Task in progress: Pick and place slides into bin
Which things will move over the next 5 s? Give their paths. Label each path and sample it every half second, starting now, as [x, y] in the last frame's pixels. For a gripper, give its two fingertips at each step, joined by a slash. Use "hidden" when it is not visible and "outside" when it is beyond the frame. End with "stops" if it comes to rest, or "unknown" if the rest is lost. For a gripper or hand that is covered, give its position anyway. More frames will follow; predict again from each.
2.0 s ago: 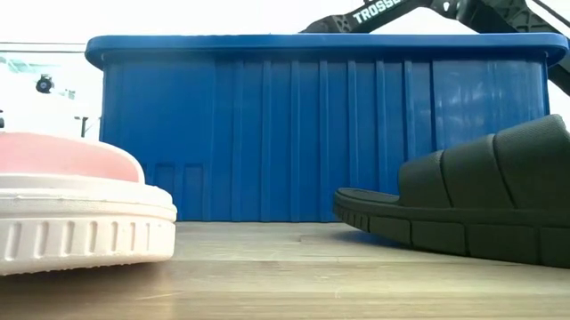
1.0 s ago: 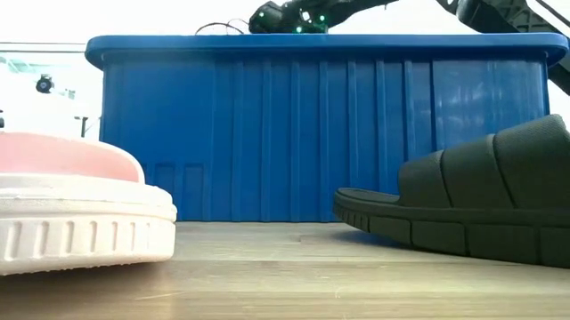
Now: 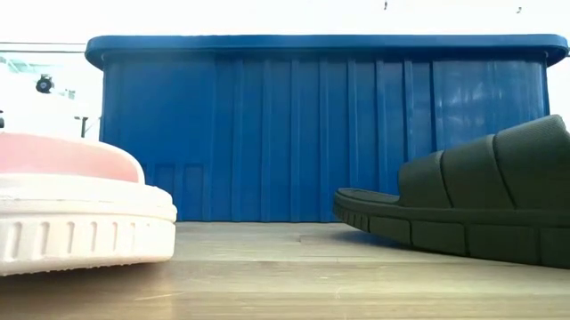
right gripper: outside outside outside outside outside outside outside [507, 80]/[568, 71] [499, 109]/[568, 108] [510, 98]/[568, 104] [500, 125]/[568, 138]

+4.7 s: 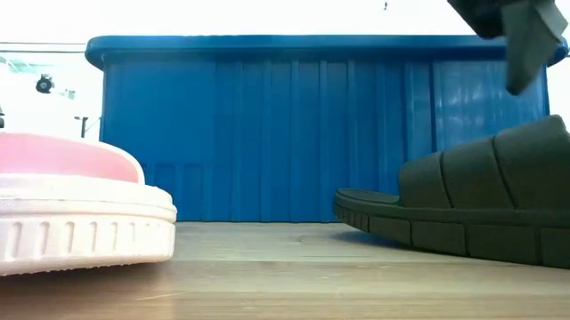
black slide sandal: [479, 203] [478, 204] [475, 204] [471, 203] [467, 199] [464, 146] [426, 75] [365, 11] hidden hidden hidden
right gripper: [515, 93]/[568, 102] [490, 146]/[568, 161] [454, 148]/[537, 167] [451, 158]/[518, 172] [463, 151]/[497, 157] [443, 94]/[459, 97] outside outside outside outside outside

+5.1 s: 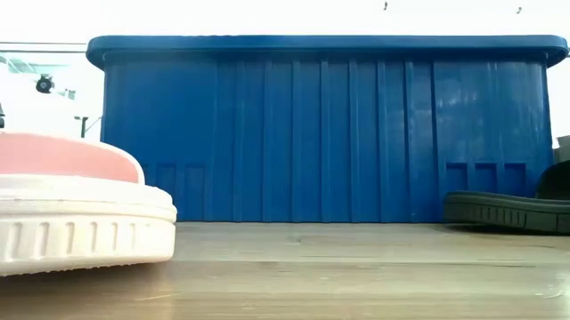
black slide sandal: hidden hidden hidden hidden hidden hidden [313, 3] [294, 6] [280, 14] [274, 29] hidden
right gripper: outside outside outside outside outside outside outside outside outside [281, 36]/[289, 37] [277, 64]/[284, 65]

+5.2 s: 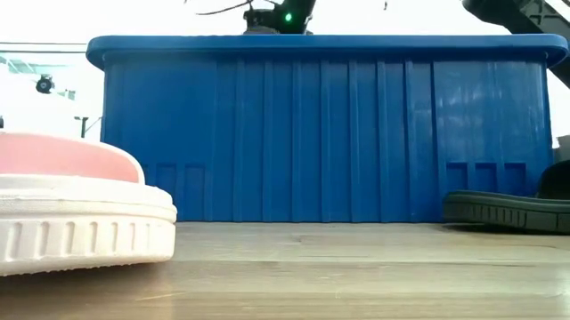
right gripper: [274, 80]/[281, 82] [275, 104]/[283, 106] [278, 128]/[285, 130] [282, 149]/[289, 151] [281, 151]/[290, 153] [278, 150]/[296, 152] [278, 145]/[295, 147] [276, 130]/[294, 133] [275, 120]/[293, 124] [271, 99]/[290, 104] [266, 59]/[286, 66]

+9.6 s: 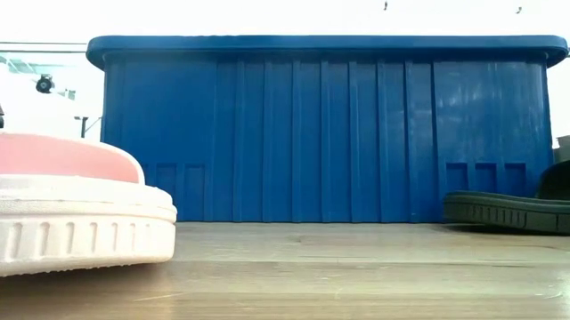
pink slide sandal: [80, 204] [80, 204] [80, 204] [80, 204] [80, 204] [80, 204] [82, 205] [87, 206] [76, 202] [71, 200] [73, 169]
left gripper: outside outside outside outside [120, 0]/[155, 35] [55, 79]/[83, 93] [3, 149]/[25, 146] [9, 174]/[25, 167] [25, 166]/[35, 164] [42, 180]/[48, 172] [74, 152]/[81, 147]

